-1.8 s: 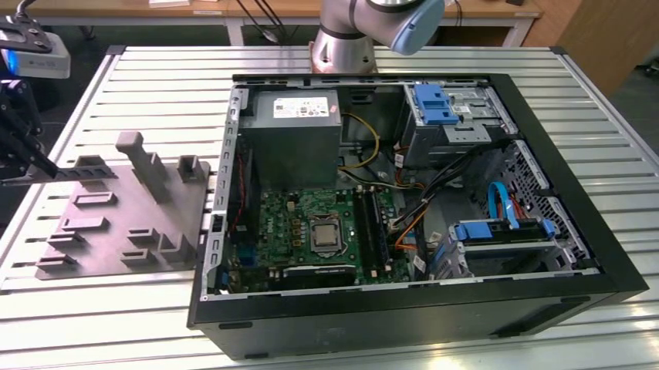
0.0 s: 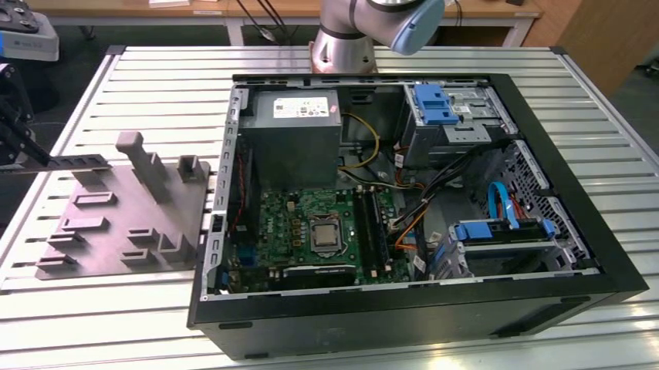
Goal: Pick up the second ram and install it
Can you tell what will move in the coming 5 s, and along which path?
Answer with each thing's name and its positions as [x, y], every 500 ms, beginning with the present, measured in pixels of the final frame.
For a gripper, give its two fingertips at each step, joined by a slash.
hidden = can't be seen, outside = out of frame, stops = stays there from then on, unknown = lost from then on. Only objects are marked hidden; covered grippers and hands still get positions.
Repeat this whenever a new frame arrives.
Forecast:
RAM stick: [47, 165] [45, 162] [42, 157] [39, 152] [35, 146] [32, 142] [28, 140] [23, 146] [21, 147] [24, 148] [40, 148]
gripper: [45, 172]/[44, 175] [42, 168]/[41, 171] [39, 164]/[38, 167] [36, 160]/[35, 163] [32, 155]/[31, 158] [28, 151]/[27, 153] [23, 146]/[22, 149] [20, 154]/[18, 157] [18, 158]/[16, 161] [18, 158]/[16, 161] [35, 157]/[34, 160]

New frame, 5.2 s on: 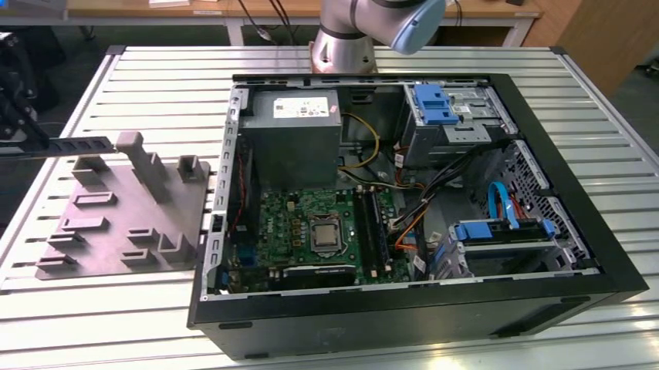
RAM stick: [46, 148] [65, 147] [83, 147] [100, 147] [116, 146] [132, 145] [149, 144] [165, 144] [180, 143] [195, 143] [210, 142]
gripper: [44, 157]/[43, 160] [65, 156]/[64, 159] [83, 155]/[82, 158] [100, 154]/[100, 157] [117, 153]/[117, 156] [134, 153]/[133, 155] [150, 152]/[149, 155] [164, 151]/[164, 154] [179, 151]/[178, 153] [193, 150]/[193, 153] [208, 149]/[208, 152]

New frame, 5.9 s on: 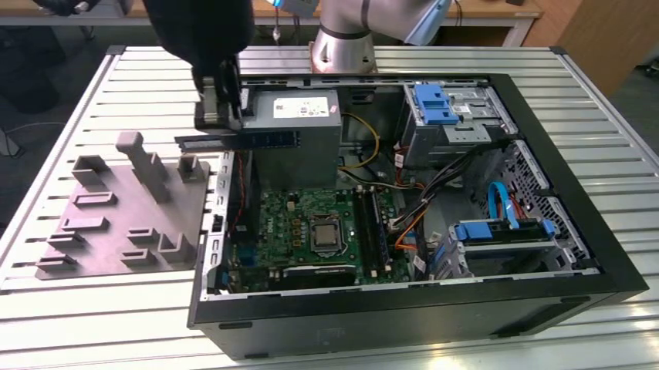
RAM stick: [237, 142] [250, 141] [264, 140] [278, 140] [292, 139] [306, 139] [319, 139] [331, 139] [342, 138] [351, 138] [357, 138]
gripper: [235, 148]/[235, 151] [248, 147]/[248, 150] [262, 147]/[262, 149] [275, 146]/[275, 149] [288, 145]/[288, 148] [302, 145]/[303, 147] [316, 144]/[316, 147] [327, 144]/[327, 146] [337, 143]/[337, 146] [348, 143]/[348, 146] [357, 143]/[358, 146]

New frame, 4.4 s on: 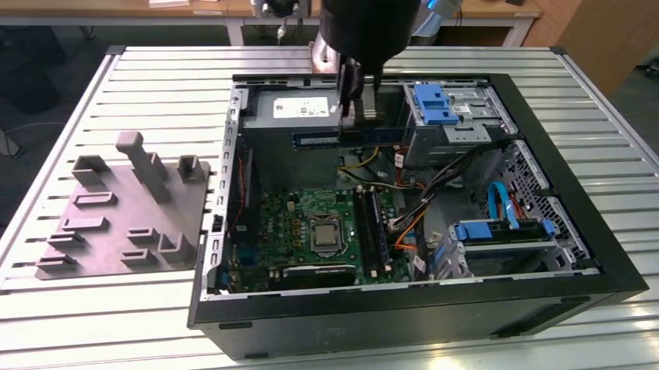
RAM stick: [350, 138] [356, 138] [361, 138] [360, 141] [358, 147] [357, 154] [355, 162] [354, 170] [354, 177] [353, 181] [353, 186]
gripper: [346, 143]/[346, 146] [357, 143]/[357, 146] [357, 143]/[358, 146] [355, 145]/[355, 147] [353, 151]/[354, 153] [352, 158]/[352, 160] [352, 163]/[352, 166] [351, 173]/[351, 176] [351, 180]/[351, 183] [350, 185]/[350, 187] [350, 189]/[350, 192]

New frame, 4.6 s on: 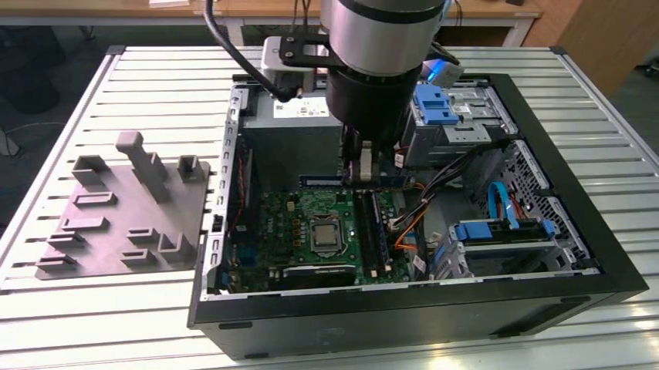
RAM stick: [353, 182] [353, 187] [353, 192] [352, 196] stops
gripper: [350, 185]/[350, 188] [350, 190]/[350, 193] [349, 195]/[349, 197] [349, 198]/[349, 201] stops

